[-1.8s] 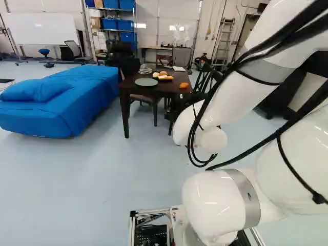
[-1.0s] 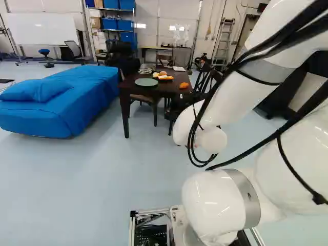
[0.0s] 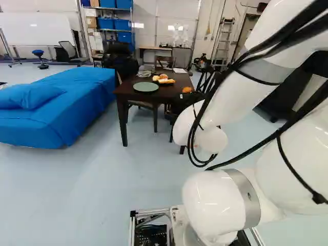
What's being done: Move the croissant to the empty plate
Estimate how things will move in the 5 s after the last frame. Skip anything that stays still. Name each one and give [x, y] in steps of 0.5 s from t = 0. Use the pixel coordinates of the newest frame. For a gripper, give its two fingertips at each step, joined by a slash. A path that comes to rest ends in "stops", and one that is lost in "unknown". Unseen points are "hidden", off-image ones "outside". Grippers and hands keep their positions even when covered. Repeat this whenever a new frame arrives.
golden-brown croissant: [188, 90] [183, 93] [178, 96] [178, 100] [183, 105] [185, 106] [185, 106] hidden hidden hidden [185, 106]
robot's right gripper: [169, 113]/[191, 113] [169, 113]/[191, 113] [169, 113]/[191, 113] [169, 113]/[191, 113] [169, 113]/[191, 113] [169, 113]/[191, 113] [169, 113]/[191, 112] [169, 107]/[190, 107] [168, 100]/[189, 100] [168, 98]/[189, 99] [171, 96]/[190, 98]

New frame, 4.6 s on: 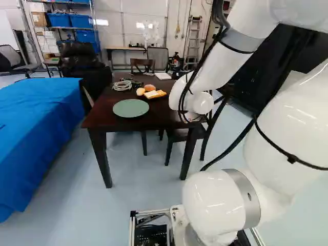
robot's right gripper: [168, 98]/[188, 99] [172, 96]/[191, 98] [176, 94]/[195, 97] [175, 93]/[194, 96] [178, 91]/[196, 94] [180, 90]/[199, 94] [178, 94]/[196, 98] [177, 97]/[194, 103] stops

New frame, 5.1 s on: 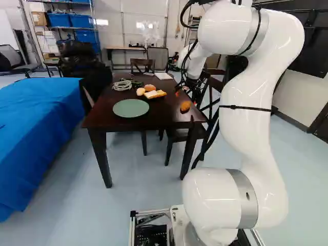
robot's right gripper: [178, 97]/[194, 105] [179, 98]/[195, 105] [179, 99]/[195, 105] [178, 101]/[194, 107] [180, 101]/[195, 107] [180, 102]/[196, 108] [181, 104]/[194, 108] [183, 105]/[192, 108] [184, 105]/[191, 108] [184, 104]/[191, 106] [184, 101]/[192, 104]

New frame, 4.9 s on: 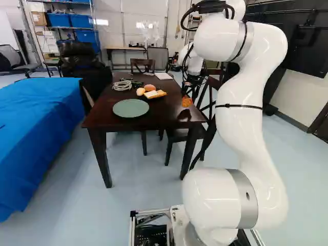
golden-brown croissant: [187, 102] [185, 99] [181, 98] [175, 97] [168, 96] [160, 95] [152, 95] [145, 94] [138, 95] [136, 100] [136, 104]
robot's right gripper: [185, 102]/[192, 104] [183, 99]/[190, 101] [179, 97]/[186, 99] [173, 97]/[180, 99] [165, 96]/[173, 98] [157, 95]/[165, 97] [150, 95]/[158, 96] [143, 95]/[151, 96] [136, 95]/[144, 96] [133, 100]/[141, 101] [133, 105]/[141, 105]

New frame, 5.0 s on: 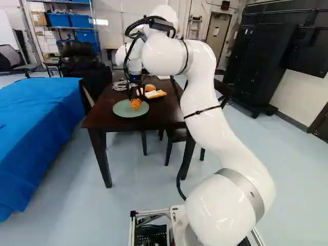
robot's right gripper: [133, 105]/[141, 105] [133, 105]/[141, 105] [133, 105]/[141, 105] [132, 104]/[143, 105] [130, 103]/[145, 104] [128, 102]/[147, 104] [128, 102]/[147, 104] [128, 99]/[147, 100] [128, 95]/[148, 97] [129, 91]/[149, 93] [129, 91]/[150, 93]

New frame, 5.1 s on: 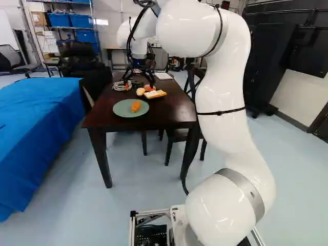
robot's right gripper: [129, 91]/[150, 93] [130, 91]/[150, 93] [131, 91]/[151, 94] [134, 92]/[154, 95] [138, 93]/[158, 96] [144, 96]/[164, 99] [152, 99]/[171, 102] [158, 104]/[178, 105] [163, 107]/[184, 108] [167, 111]/[188, 111] [169, 113]/[191, 112]

